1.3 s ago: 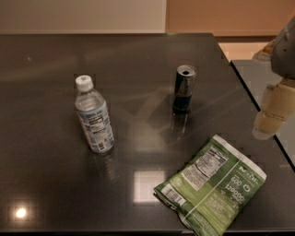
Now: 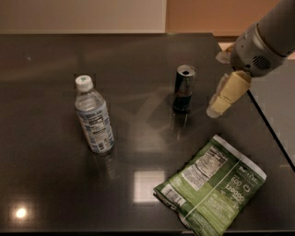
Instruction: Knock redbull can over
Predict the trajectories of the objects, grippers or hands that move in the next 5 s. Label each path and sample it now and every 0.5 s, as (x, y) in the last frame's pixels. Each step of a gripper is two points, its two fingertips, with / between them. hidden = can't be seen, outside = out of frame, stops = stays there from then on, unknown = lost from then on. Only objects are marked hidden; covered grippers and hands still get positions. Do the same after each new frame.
blue Red Bull can: (184, 89) (184, 89) (184, 89) (184, 89) (183, 88) (186, 84) (190, 78) (199, 77) (204, 81) (206, 89) (205, 96)
robot gripper with tan fingers: (212, 114)/(218, 57) (198, 109)/(209, 60) (189, 105)/(202, 61) (183, 99)/(197, 64) (179, 91)/(189, 71) (182, 85)/(192, 68) (186, 79)/(195, 63) (194, 79)/(201, 62) (199, 84)/(204, 67) (202, 93)/(205, 75) (201, 101)/(203, 82)

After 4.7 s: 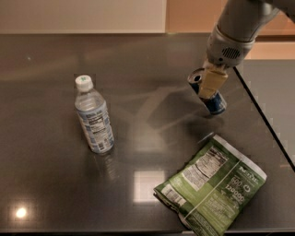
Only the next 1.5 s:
blue Red Bull can: (207, 91) (204, 98) (202, 103) (202, 105)
robot gripper with tan fingers: (203, 96)/(206, 78) (201, 103)/(202, 85) (198, 109)/(197, 90) (197, 112)/(195, 93)

